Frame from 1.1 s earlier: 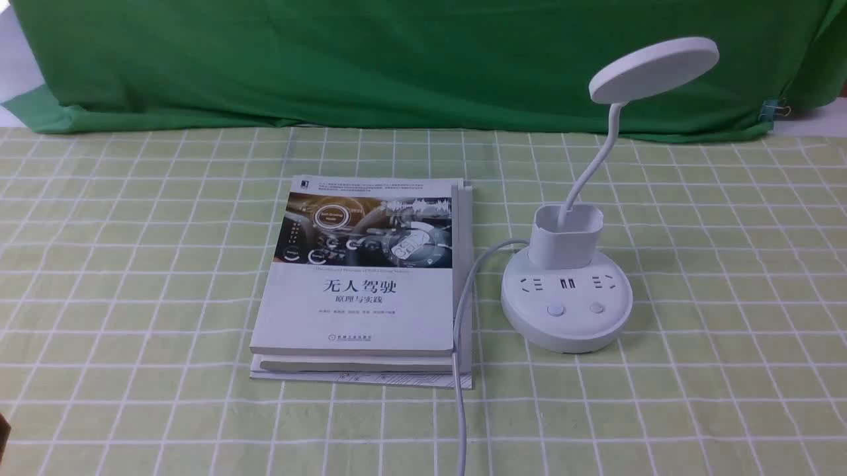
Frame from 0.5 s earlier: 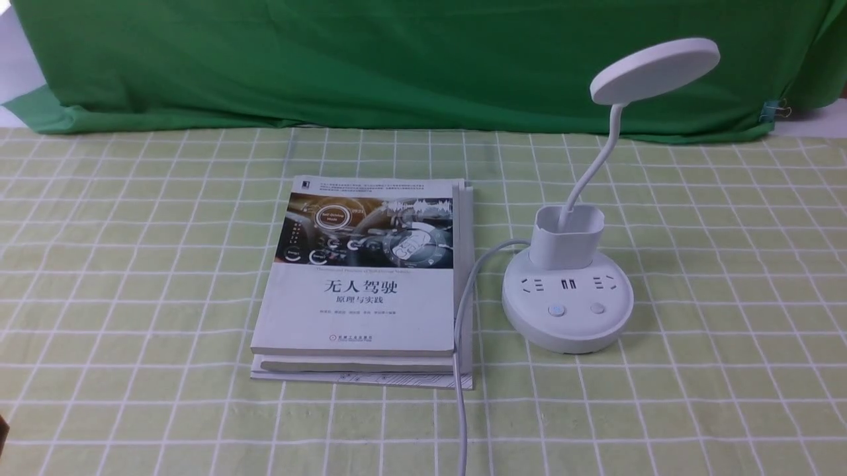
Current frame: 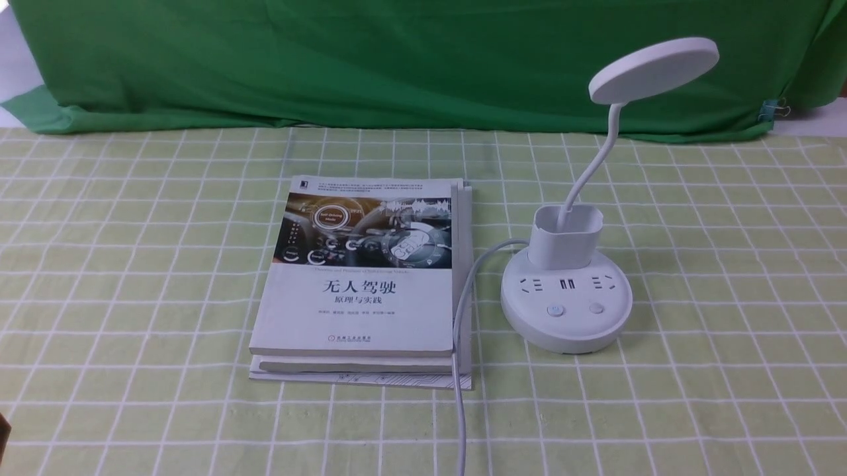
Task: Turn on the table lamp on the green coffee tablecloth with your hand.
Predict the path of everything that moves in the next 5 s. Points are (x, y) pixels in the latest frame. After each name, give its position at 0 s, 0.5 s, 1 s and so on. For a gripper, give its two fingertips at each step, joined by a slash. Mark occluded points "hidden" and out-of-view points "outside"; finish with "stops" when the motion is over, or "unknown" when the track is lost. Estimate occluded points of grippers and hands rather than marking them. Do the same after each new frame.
robot's right gripper: outside outside outside (738, 354)/(742, 353) (610, 282)/(612, 281) (596, 287)/(598, 286) (590, 295)/(592, 294) (600, 284)/(603, 283) (593, 300)/(596, 299) (598, 302)/(601, 301) (606, 291)/(609, 290)

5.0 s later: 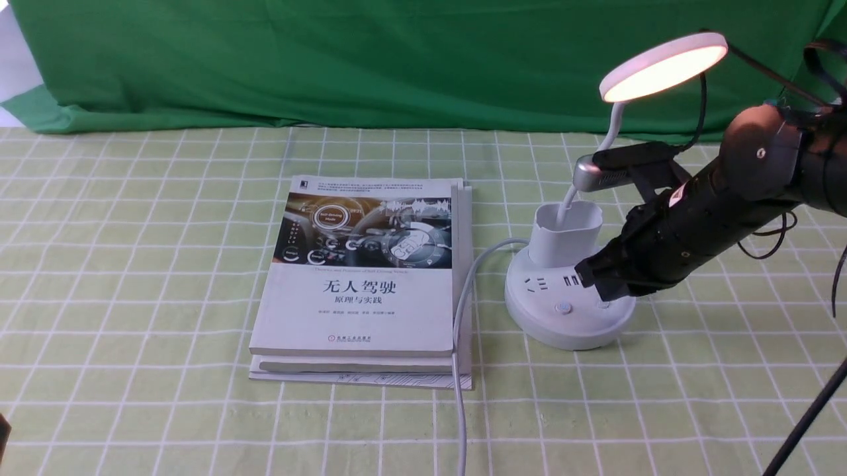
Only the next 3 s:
robot's right gripper: (606, 291)/(609, 290) (676, 363)/(679, 362) (817, 371)/(820, 370) outside outside outside outside

